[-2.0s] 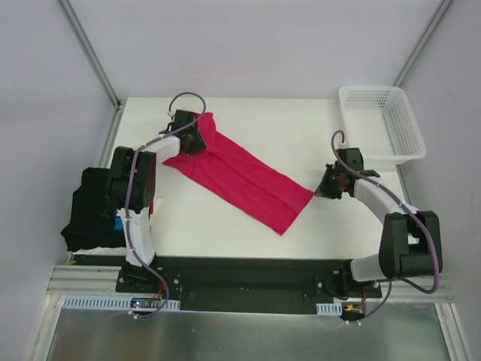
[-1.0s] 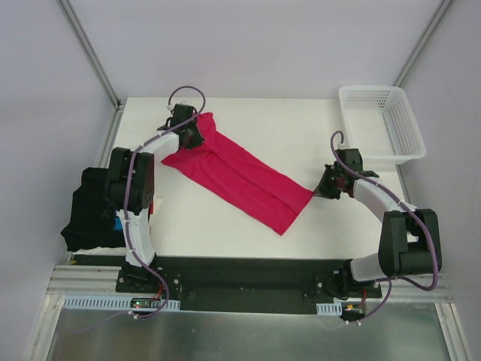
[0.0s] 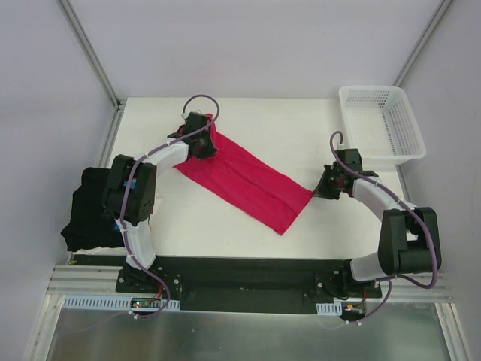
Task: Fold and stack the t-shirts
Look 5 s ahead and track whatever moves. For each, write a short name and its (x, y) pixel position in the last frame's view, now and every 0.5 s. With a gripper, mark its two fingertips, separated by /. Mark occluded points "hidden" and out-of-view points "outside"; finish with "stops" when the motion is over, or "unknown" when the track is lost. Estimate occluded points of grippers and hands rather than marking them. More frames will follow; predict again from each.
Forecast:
robot's left gripper: (214, 154)/(214, 154) (202, 154)/(223, 148) (174, 142)/(191, 134) (178, 149)/(194, 142) (183, 147)/(197, 141) (185, 145)/(198, 138) (189, 140)/(202, 133) (190, 135)/(203, 129) (188, 138)/(202, 132) (185, 145)/(200, 139) (187, 147)/(198, 142)

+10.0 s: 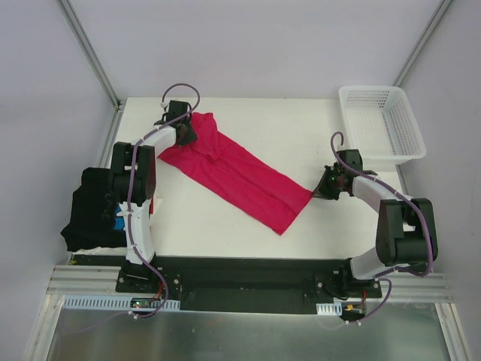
robot's left gripper: (189, 141)/(194, 139) (189, 140)/(194, 138) (190, 140)/(193, 138) (189, 142)/(194, 140) (191, 143)/(193, 142) (192, 143)/(192, 143) (185, 134)/(186, 134) (183, 150)/(183, 150) (180, 150)/(180, 150) (176, 155)/(177, 155) (168, 166)/(186, 160)

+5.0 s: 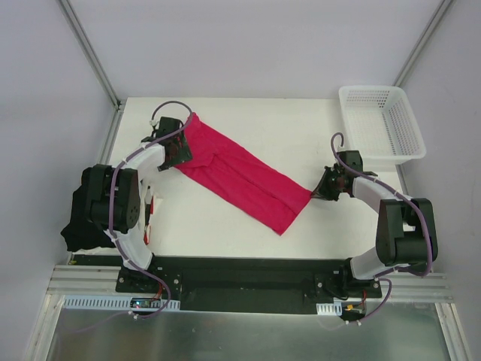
red t-shirt: (234, 173) (234, 173) (234, 173) (234, 173) (232, 178) (232, 183) (236, 188) (238, 192) stops
robot's left gripper: (168, 166)/(186, 160) (198, 158)/(218, 154) (208, 157)/(228, 154) (182, 138)/(202, 132) (168, 136)/(188, 128) (163, 135)/(183, 127) (166, 155)/(184, 144) (167, 156)/(182, 145) (162, 147)/(177, 135) (164, 146)/(179, 135) (164, 143)/(180, 132)
robot's right gripper: (312, 195)/(312, 195) (310, 192)/(314, 195) (310, 191)/(314, 194) (310, 194)/(311, 194) (306, 205)/(306, 205) (306, 232)/(306, 232) (303, 213)/(309, 214) (297, 177)/(301, 179) (265, 152)/(269, 154) (248, 151)/(251, 153) (235, 158)/(236, 158)

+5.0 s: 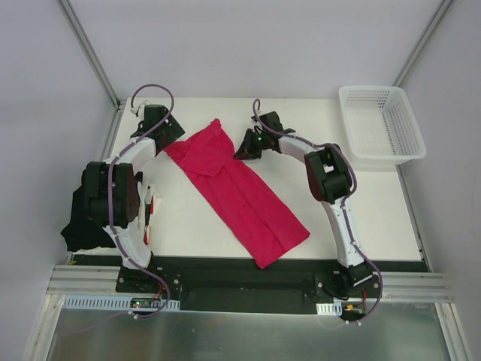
red t-shirt: (238, 192) (244, 183) (264, 177) (269, 175) stops
robot's left gripper: (164, 143)/(179, 132) (163, 144)/(179, 133) (162, 142)/(178, 131) (217, 160)/(235, 155) (218, 191)/(235, 189) (224, 217)/(241, 217) (246, 228)/(263, 231) (233, 239)/(249, 241) (243, 232)/(259, 233) (248, 234)/(262, 235) (249, 239)/(258, 239)
robot's right gripper: (235, 158)/(236, 159) (245, 149)/(245, 149) (288, 146)/(289, 147) (295, 172)/(300, 176) (305, 208)/(312, 212) (306, 225)/(314, 230) (303, 231)/(311, 235) (301, 230)/(310, 235) (299, 229)/(307, 233) stops

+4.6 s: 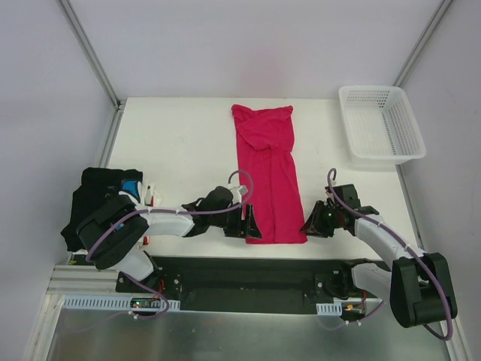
red t-shirt: (269, 175) (269, 175) (269, 175) (268, 176) (268, 176) (268, 176) (268, 176) (268, 176) (268, 177) (265, 183) (264, 192)
robot's left gripper: (249, 236)/(261, 236) (249, 239)/(258, 239) (249, 239)/(258, 239) (245, 240)/(256, 240) (247, 240)/(255, 240) (248, 241)/(254, 241) (251, 239)/(256, 239) (255, 239)/(255, 239) (251, 240)/(252, 240) (241, 248)/(242, 248) (238, 254)/(239, 254)
robot's right gripper: (301, 231)/(304, 233) (300, 233)/(303, 234) (295, 233)/(301, 237) (301, 240)/(307, 244) (293, 237)/(299, 240) (294, 238)/(297, 239) (296, 238)/(298, 239) (297, 238)/(298, 239) (296, 239)/(296, 239) (296, 246)/(296, 246) (289, 260)/(289, 260)

